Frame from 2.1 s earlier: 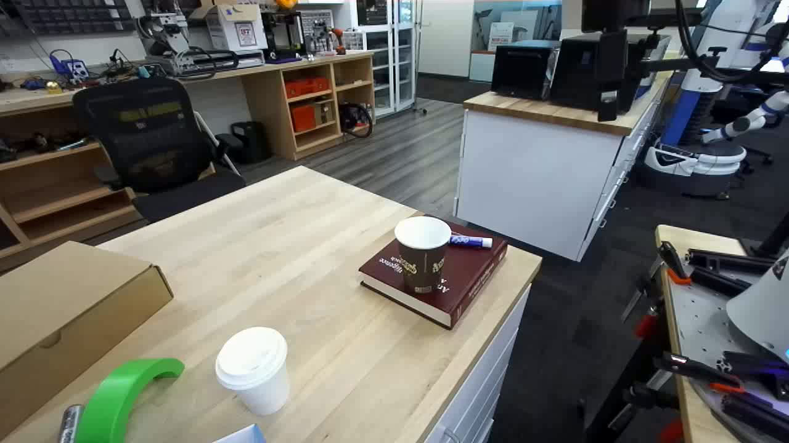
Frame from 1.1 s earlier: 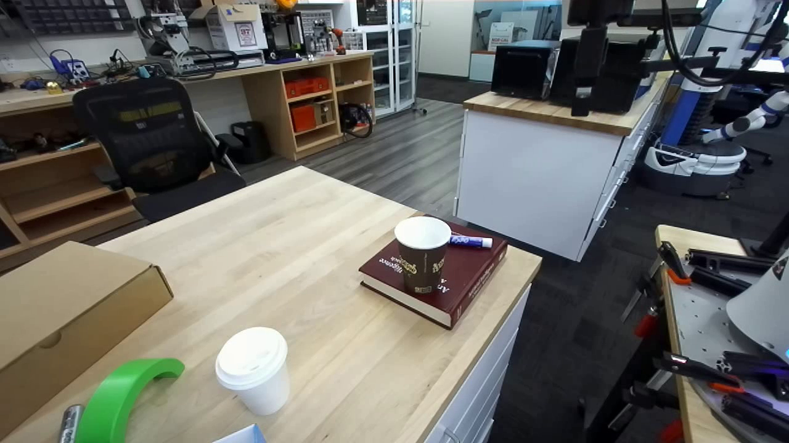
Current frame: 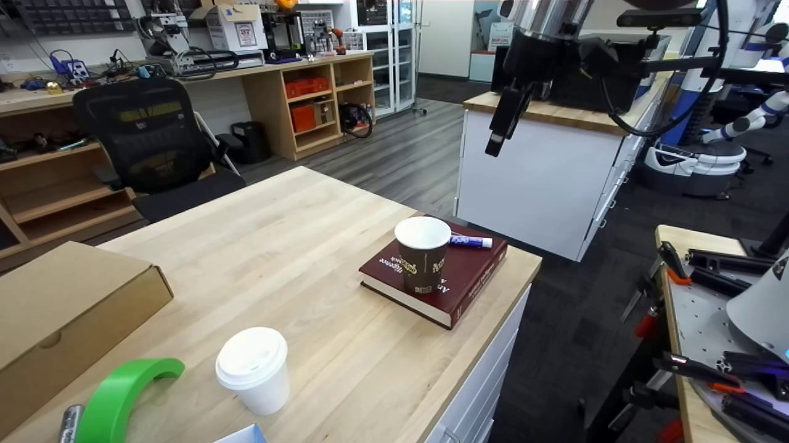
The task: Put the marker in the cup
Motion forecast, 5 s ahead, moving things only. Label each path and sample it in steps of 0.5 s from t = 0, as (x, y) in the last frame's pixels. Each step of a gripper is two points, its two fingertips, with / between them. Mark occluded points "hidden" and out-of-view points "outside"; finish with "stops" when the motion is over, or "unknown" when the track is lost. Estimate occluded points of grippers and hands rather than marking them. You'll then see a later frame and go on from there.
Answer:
gripper: (503, 137)/(492, 152) (495, 160)/(483, 180) (489, 170)/(478, 191) (489, 172)/(479, 194) (487, 181)/(479, 205) (479, 197)/(472, 222) (481, 212)/(475, 238) (477, 223)/(477, 249) (474, 231)/(477, 254) (473, 239)/(475, 250) (473, 240)/(474, 246)

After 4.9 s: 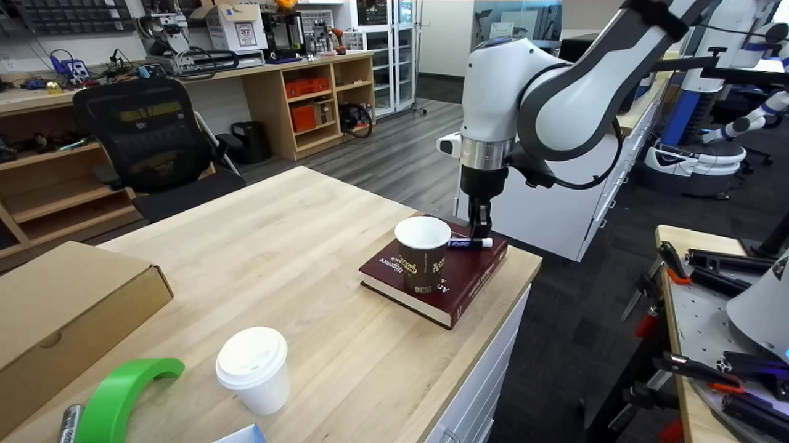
blue and white marker: (460, 242) (459, 231) (460, 212) (466, 190) (471, 181) (464, 188) (450, 203) (438, 219) (436, 233) (436, 245) (429, 257)
gripper: (474, 241)/(475, 247) (472, 232)/(473, 237) (473, 211)/(474, 217) (480, 188)/(482, 194) (487, 172)/(491, 179) (479, 177)/(484, 185) (465, 189)/(471, 196) (452, 199)/(460, 205) (444, 214)/(453, 220) (423, 210)/(447, 226) (409, 192)/(443, 220)

